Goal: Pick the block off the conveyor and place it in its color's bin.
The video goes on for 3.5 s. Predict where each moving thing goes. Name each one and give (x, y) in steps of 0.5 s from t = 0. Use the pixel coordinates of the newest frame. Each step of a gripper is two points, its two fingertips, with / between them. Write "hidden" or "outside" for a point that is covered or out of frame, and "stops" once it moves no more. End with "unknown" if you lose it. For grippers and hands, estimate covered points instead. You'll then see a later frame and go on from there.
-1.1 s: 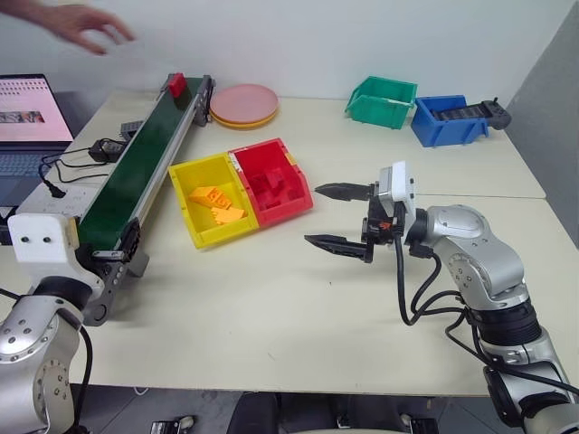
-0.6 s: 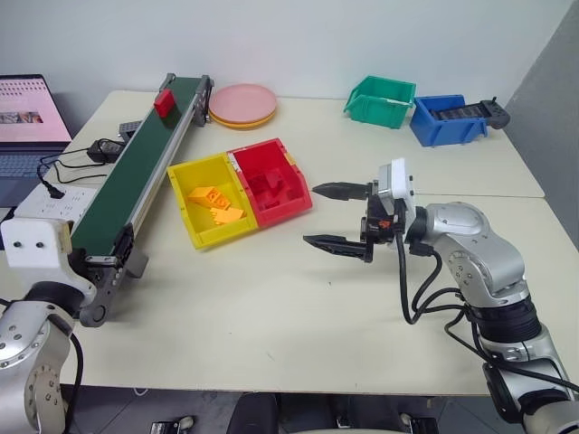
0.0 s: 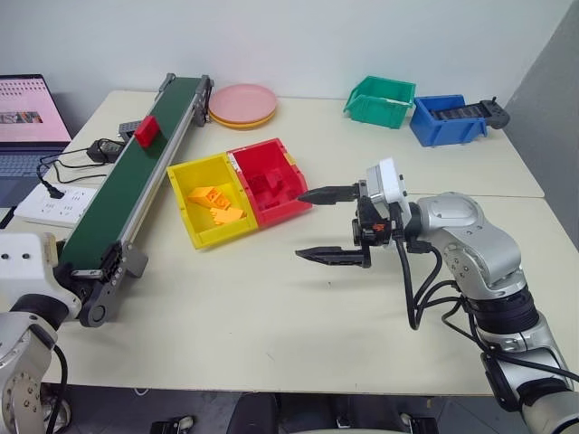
red block: (147, 131) (128, 158) (109, 188) (86, 224) (100, 235) (166, 205) (233, 174) (262, 166)
left gripper: (118, 242)/(61, 241) (113, 243)/(57, 243) (107, 242)/(54, 242) (96, 246)/(55, 245) (110, 237)/(88, 233) (178, 204)/(158, 199) (245, 171)/(229, 165) (275, 162)/(261, 151)
right gripper: (297, 198)/(295, 252) (295, 203)/(293, 258) (292, 209)/(291, 266) (288, 218)/(293, 277) (296, 216)/(301, 275) (316, 202)/(315, 259) (337, 188)/(330, 243) (345, 183)/(336, 236)

